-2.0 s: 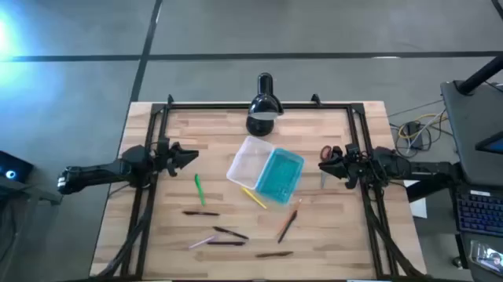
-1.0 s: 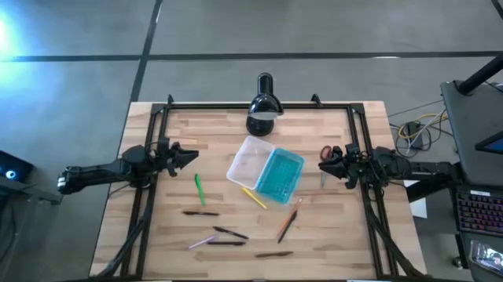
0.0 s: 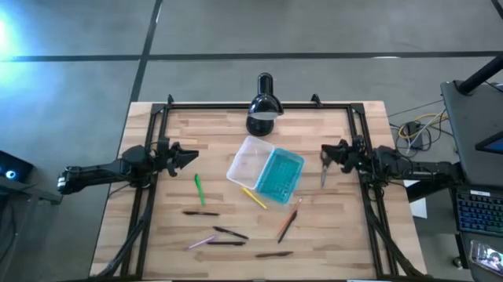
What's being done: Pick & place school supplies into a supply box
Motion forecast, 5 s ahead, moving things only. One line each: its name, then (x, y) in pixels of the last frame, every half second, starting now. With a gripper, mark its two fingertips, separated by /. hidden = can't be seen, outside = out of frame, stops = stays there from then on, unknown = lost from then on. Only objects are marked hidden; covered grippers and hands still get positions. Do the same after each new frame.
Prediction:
red-handled scissors: (326, 162) (326, 162) (326, 162) (326, 162) (326, 162) (325, 161) (324, 160) (322, 157) (297, 148) (266, 151) (253, 158)
robot's right gripper: (321, 148)/(321, 147) (322, 141)/(322, 141) (320, 140)/(321, 141) (324, 149)/(325, 150) (325, 152)/(331, 153) (322, 154)/(332, 156) (328, 154)/(333, 154) (322, 149)/(325, 149) (294, 140)/(296, 140) (266, 145)/(268, 146) (253, 148)/(256, 149)

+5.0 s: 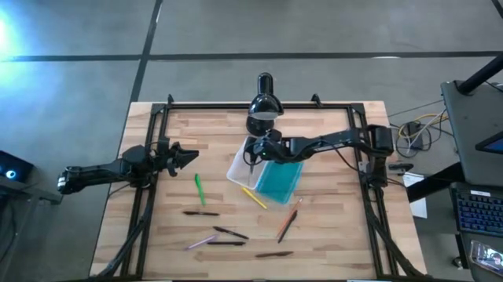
green pen: (200, 190) (200, 190) (200, 190) (200, 190) (200, 190) (200, 190) (200, 190) (200, 190) (200, 184) (270, 142) hidden
robot's left gripper: (199, 153)/(199, 155) (199, 153)/(199, 155) (199, 154)/(199, 155) (193, 138)/(192, 138) (192, 153)/(194, 153) (196, 178)/(199, 178) (198, 190)/(205, 188) (197, 188)/(203, 187) (202, 178)/(202, 178) (241, 146)/(241, 146) (245, 149)/(245, 149)
robot's right gripper: (253, 148)/(256, 149) (253, 147)/(261, 148) (282, 165)/(288, 159) (294, 162)/(298, 155) (316, 162)/(321, 157) (317, 162)/(324, 157) (316, 159)/(322, 154) (317, 160)/(323, 155) (320, 160)/(325, 155) (313, 155)/(318, 152) (329, 148)/(334, 147)

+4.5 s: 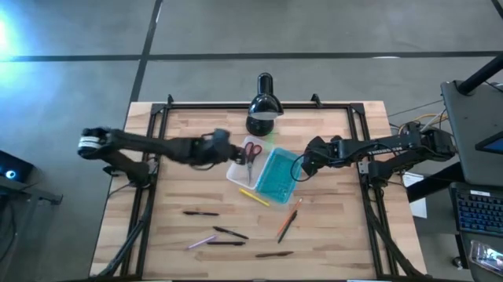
green pen: (270, 142) hidden hidden hidden (338, 126) (338, 126) (336, 126) (325, 122) (306, 126) (284, 144) (263, 163)
robot's left gripper: (241, 146)/(241, 146) (245, 149)/(245, 149) (243, 144)/(244, 144) (236, 149)/(240, 150) (224, 155)/(228, 156) (218, 155)/(221, 156) (217, 154)/(221, 154) (217, 152)/(220, 153) (215, 152)/(219, 153) (220, 149)/(224, 150) (220, 149)/(224, 151)
robot's right gripper: (313, 155)/(318, 152) (329, 148)/(334, 147) (330, 141)/(335, 139) (326, 129)/(334, 123) (330, 127)/(336, 120) (331, 127)/(337, 121) (331, 127)/(333, 125) (324, 119)/(324, 119) (306, 121)/(307, 120) (278, 141)/(279, 141) (263, 158)/(263, 159)

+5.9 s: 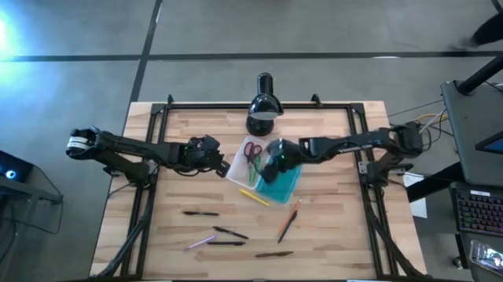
orange pencil: (288, 219) (288, 219) (288, 219) (288, 218) (286, 217) (289, 209) (287, 189) (264, 154) (257, 157) (253, 163) (251, 164)
robot's left gripper: (220, 151)/(224, 154) (219, 153)/(222, 155) (219, 154)/(222, 157) (219, 154)/(222, 156) (219, 154)/(223, 156) (220, 154)/(223, 156) (220, 153)/(224, 155) (220, 153)/(224, 155) (212, 143)/(216, 145) (212, 143)/(215, 145) (208, 158)/(211, 161)
robot's right gripper: (260, 174)/(266, 169) (302, 199)/(301, 191) (306, 206)/(303, 200) (302, 206)/(297, 200) (303, 204)/(301, 203) (305, 200)/(305, 200) (303, 186)/(303, 186) (282, 151)/(282, 151) (266, 146)/(266, 146) (266, 156)/(265, 155) (265, 154)/(263, 148)

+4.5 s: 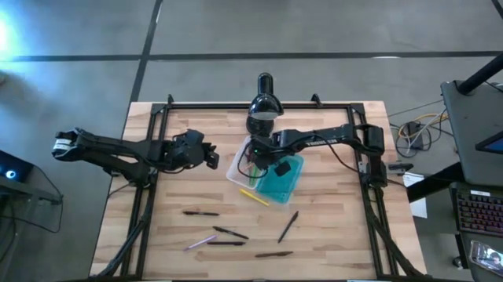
black pen: (200, 213) (200, 213) (200, 213) (200, 213) (200, 213) (201, 214) (207, 207) (220, 189) (230, 173) (239, 158) (239, 158)
robot's left gripper: (212, 143)/(215, 145) (208, 158)/(211, 161) (202, 193)/(202, 198) (200, 208)/(200, 213) (205, 213)/(205, 219) (204, 212)/(203, 220) (205, 214)/(205, 214) (232, 167)/(233, 167) (245, 158)/(248, 159) (237, 153)/(241, 156) (215, 164)/(218, 166)
robot's right gripper: (266, 156)/(265, 155) (265, 154)/(263, 148) (274, 165)/(272, 156) (292, 176)/(291, 162) (308, 179)/(308, 164) (315, 178)/(315, 164) (315, 170)/(316, 158) (312, 159)/(317, 150) (311, 159)/(317, 150) (314, 188)/(310, 177) (304, 217)/(296, 208)

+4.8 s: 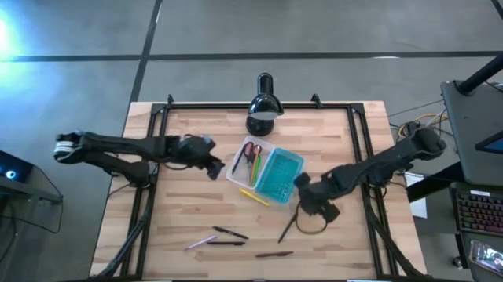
black pen: (288, 226) (288, 226) (288, 226) (287, 207) (267, 178) (247, 161) stops
robot's left gripper: (222, 160)/(225, 163) (210, 165)/(212, 168) (208, 164)/(210, 166) (208, 163)/(210, 166) (208, 165)/(211, 167) (208, 166)/(211, 168) (207, 168)/(209, 171) (206, 171)/(208, 175) (206, 173)/(208, 176) (206, 175)/(207, 179) (205, 177)/(206, 180)
robot's right gripper: (309, 208)/(301, 199) (293, 229)/(286, 219) (292, 226)/(290, 223) (289, 202)/(289, 202) (266, 151)/(266, 150) (258, 159)/(256, 157) (260, 164)/(257, 156) (290, 228)/(285, 219) (285, 262)/(281, 252) (271, 262)/(271, 252) (275, 258)/(275, 252)

